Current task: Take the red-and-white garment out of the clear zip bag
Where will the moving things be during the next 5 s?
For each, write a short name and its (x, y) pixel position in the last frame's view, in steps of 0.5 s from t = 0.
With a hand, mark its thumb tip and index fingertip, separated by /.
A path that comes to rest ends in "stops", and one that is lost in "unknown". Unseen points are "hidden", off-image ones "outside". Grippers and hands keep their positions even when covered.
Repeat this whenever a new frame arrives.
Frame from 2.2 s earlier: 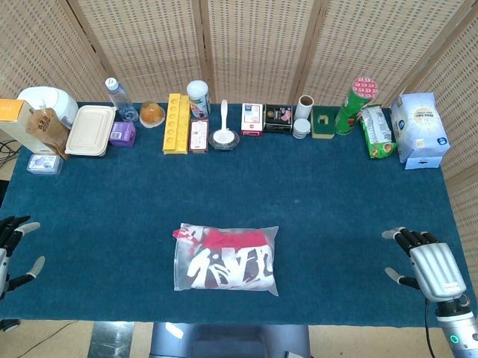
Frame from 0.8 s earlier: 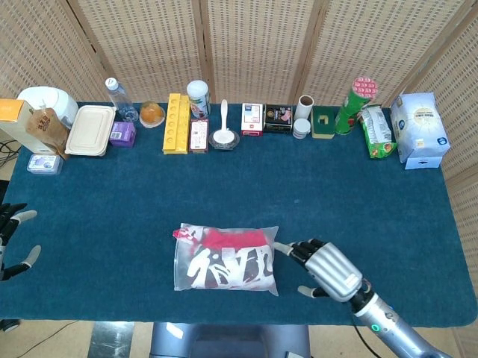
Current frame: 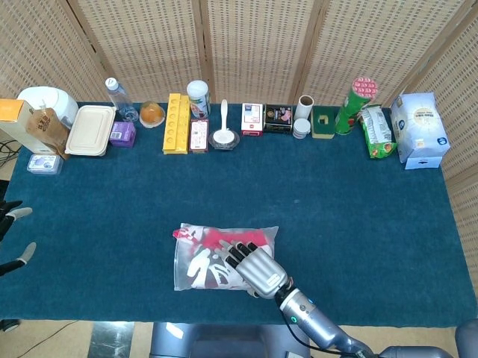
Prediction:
clear zip bag: (225, 258) (223, 248) (223, 248) (223, 248) (221, 249) (217, 254) (219, 255) (219, 257) (220, 258) stops
red-and-white garment: (226, 257) (223, 248) (223, 248) (223, 248) (221, 249) (217, 254) (219, 254) (219, 256) (220, 258) stops
left robot hand: (34, 243)/(31, 210) (27, 246)/(22, 212) (24, 247)/(19, 213) (20, 248)/(14, 214) (22, 248)/(17, 215) (34, 248)/(34, 214) (80, 245)/(89, 219) (123, 249)/(138, 229) (150, 256)/(168, 239) (162, 256)/(184, 241) (170, 256)/(191, 242)
right robot hand: (249, 292)/(217, 251) (239, 260)/(219, 222) (239, 260)/(218, 226) (231, 260)/(211, 234) (226, 260)/(207, 240) (227, 260)/(211, 242) (234, 263)/(217, 240) (235, 266)/(218, 241) (237, 267)/(219, 242) stops

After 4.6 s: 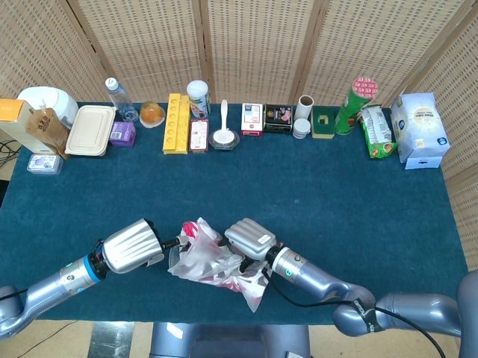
clear zip bag: (222, 260) (222, 260) (223, 261) (225, 261) (227, 259) (229, 255) (228, 254) (226, 252) (226, 247) (230, 241) (235, 237)
red-and-white garment: (222, 259) (222, 259) (223, 260) (225, 260) (226, 257) (228, 253) (227, 252) (225, 250) (225, 246) (230, 241) (234, 237)
left robot hand: (164, 256)/(187, 241) (172, 256)/(192, 242) (178, 257)/(197, 242) (184, 261)/(203, 243) (189, 263)/(204, 244) (193, 260)/(204, 241) (191, 258)/(203, 238) (187, 254)/(202, 235) (188, 251)/(202, 234) (191, 246)/(202, 230) (194, 242)/(203, 226)
right robot hand: (239, 269)/(221, 244) (239, 270)/(221, 244) (240, 271)/(222, 244) (241, 271)/(222, 245) (239, 268)/(221, 241) (240, 263)/(222, 234) (241, 261)/(224, 233) (238, 260)/(222, 235) (242, 256)/(227, 231) (251, 245)/(232, 205) (270, 235)/(248, 190)

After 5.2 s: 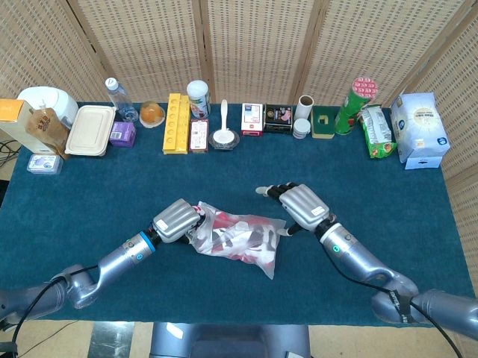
right robot hand: (279, 231)/(257, 190) (311, 248)/(288, 222) (311, 260)/(292, 246) (291, 266)/(282, 264) (280, 271)/(272, 269) (270, 270)/(262, 271) (269, 268)/(263, 268) (272, 266)/(266, 267) (269, 269)/(262, 270) (267, 272)/(260, 274) (270, 274)/(264, 275)

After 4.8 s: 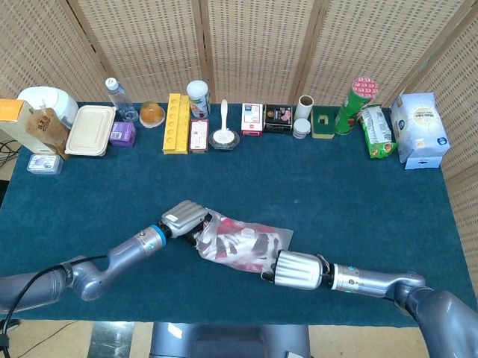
clear zip bag: (243, 243) (242, 243) (241, 243) (244, 241) (255, 238) (271, 231) (281, 226) (273, 219) (276, 217) (281, 222) (282, 225)
red-and-white garment: (240, 243) (238, 243) (235, 242) (229, 241) (218, 238) (196, 231) (176, 227) (168, 234) (164, 242) stops
left robot hand: (198, 242)/(206, 227) (194, 241)/(202, 226) (190, 239)/(197, 224) (183, 238)/(191, 223) (173, 236)/(181, 222) (146, 227)/(154, 214) (125, 221)/(132, 206) (118, 222)/(126, 177) (92, 223)/(91, 169) (63, 234)/(55, 182) (39, 256)/(27, 209)
right robot hand: (268, 274)/(262, 275) (272, 274)/(266, 276) (276, 272)/(270, 273) (281, 266)/(276, 267) (290, 259)/(285, 259) (306, 248)/(302, 247) (320, 239)/(315, 237) (322, 256)/(317, 230) (323, 261)/(317, 215) (340, 254)/(340, 201) (372, 247)/(383, 208)

